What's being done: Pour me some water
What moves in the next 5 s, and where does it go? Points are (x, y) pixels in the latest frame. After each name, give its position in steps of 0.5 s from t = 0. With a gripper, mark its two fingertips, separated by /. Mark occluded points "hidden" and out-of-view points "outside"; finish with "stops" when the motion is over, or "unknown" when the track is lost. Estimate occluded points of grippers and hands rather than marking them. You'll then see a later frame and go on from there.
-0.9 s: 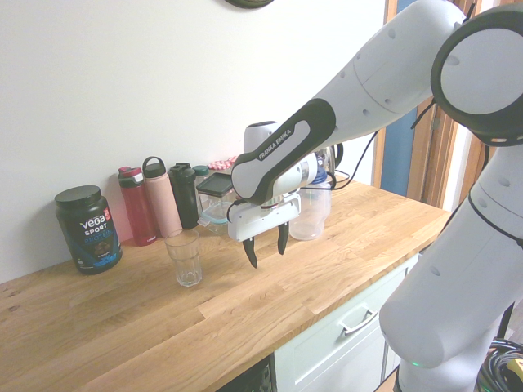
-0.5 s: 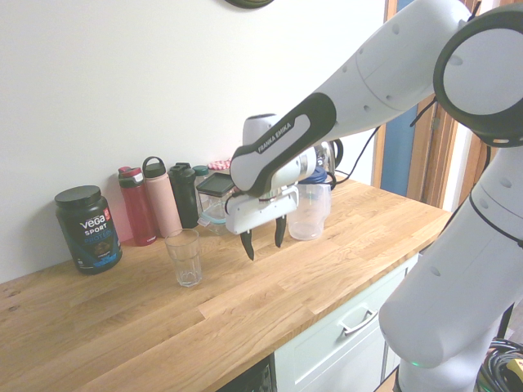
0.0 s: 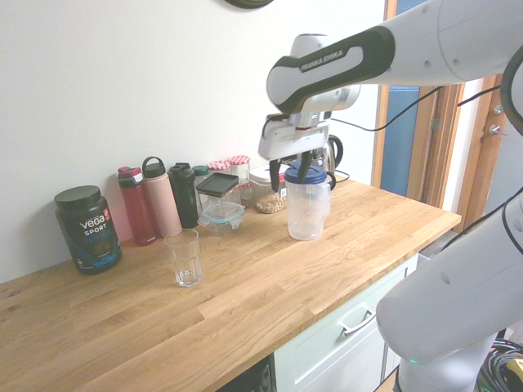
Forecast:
clear pitcher with blue lid: (307, 202) (307, 202) (307, 201) (307, 201) (306, 201) (304, 200) (297, 185) (267, 188) (234, 206) stops
white gripper with black fingers: (276, 192)/(300, 182) (316, 181)/(338, 173) (317, 188)/(337, 179) (314, 196)/(333, 186) (312, 203)/(330, 192) (315, 201)/(326, 192) (310, 181)/(317, 176) (284, 179)/(289, 175) (252, 191)/(255, 187) (244, 190)/(247, 186) (242, 189)/(244, 185)

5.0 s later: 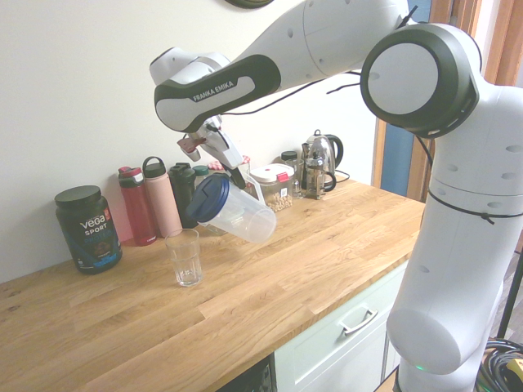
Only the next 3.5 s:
clear pitcher with blue lid: (232, 207) (227, 209) (225, 207) (238, 201) (262, 194) (287, 191) (298, 198) (299, 198)
white gripper with black fingers: (242, 189)/(244, 185) (235, 192)/(238, 188) (234, 189)/(237, 186) (251, 185)/(254, 182) (277, 182)/(280, 178) (302, 183)/(307, 179) (310, 196)/(316, 191) (310, 198)/(319, 192)

